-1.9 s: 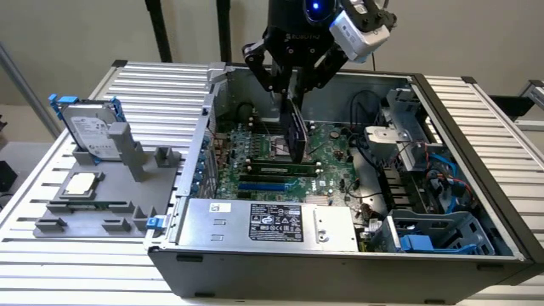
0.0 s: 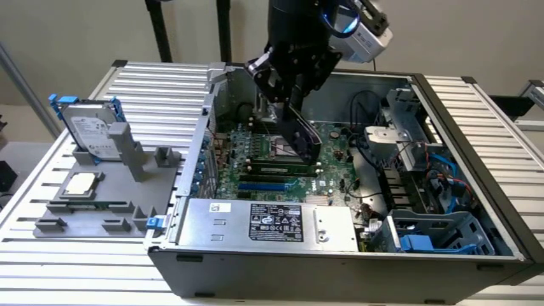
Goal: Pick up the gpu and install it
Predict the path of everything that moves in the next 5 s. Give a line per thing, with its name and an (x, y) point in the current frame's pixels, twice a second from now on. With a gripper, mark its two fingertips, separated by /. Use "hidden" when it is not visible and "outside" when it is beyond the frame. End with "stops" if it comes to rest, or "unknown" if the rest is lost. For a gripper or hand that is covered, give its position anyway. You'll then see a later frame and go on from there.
black graphics card: (292, 129) (292, 130) (292, 131) (291, 132) (291, 133) (290, 134) (289, 134) (289, 135) (288, 137) stops
gripper: (288, 116)/(288, 116) (288, 118)/(288, 118) (287, 120)/(287, 120) (287, 122)/(287, 122) (286, 124)/(286, 124) (286, 126)/(286, 126) (286, 128)/(286, 128) (285, 130)/(285, 130) (285, 132)/(285, 132) (285, 133)/(285, 133) (285, 136)/(285, 136)

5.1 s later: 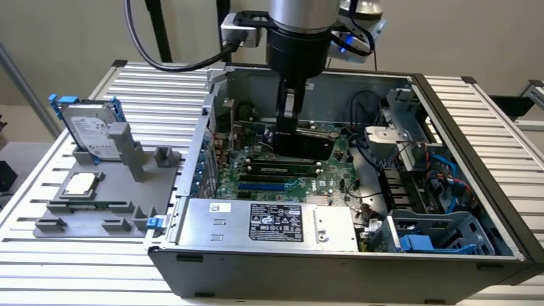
black graphics card: (286, 140) (284, 144) (280, 149) (273, 154) (267, 159) (266, 162) (264, 165) (263, 168) (261, 170) stops
gripper: (284, 137)/(284, 137) (284, 141)/(284, 141) (280, 145)/(280, 145) (273, 149)/(273, 149) (268, 153)/(268, 153) (266, 157)/(266, 157) (265, 161)/(265, 161) (264, 164)/(264, 164) (262, 168)/(262, 168) stops

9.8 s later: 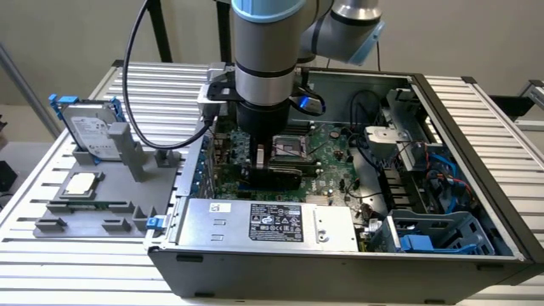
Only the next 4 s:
gripper: (259, 175)/(259, 175) (259, 175)/(259, 175) (258, 175)/(258, 175) (257, 175)/(257, 175) (257, 175)/(257, 175) (257, 175)/(257, 175) (257, 175)/(257, 175) (258, 150)/(257, 187) (259, 141)/(257, 179)

